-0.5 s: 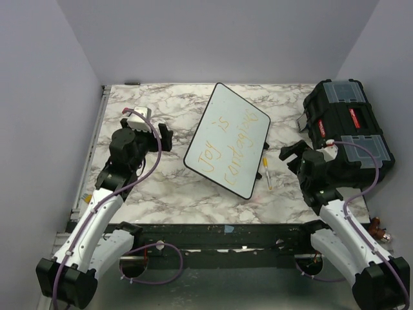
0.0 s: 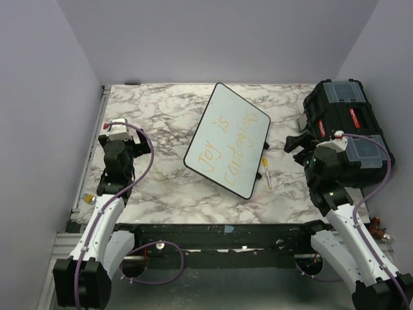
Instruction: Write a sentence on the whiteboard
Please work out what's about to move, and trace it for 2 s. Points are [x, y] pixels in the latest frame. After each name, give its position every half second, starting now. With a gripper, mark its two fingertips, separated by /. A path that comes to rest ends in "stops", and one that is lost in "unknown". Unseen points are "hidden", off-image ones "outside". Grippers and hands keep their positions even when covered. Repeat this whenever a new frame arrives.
robot's right gripper: [290, 136]/[307, 148] [288, 134]/[305, 144] [288, 134]/[305, 143] [286, 131]/[302, 140] [287, 127]/[304, 136]

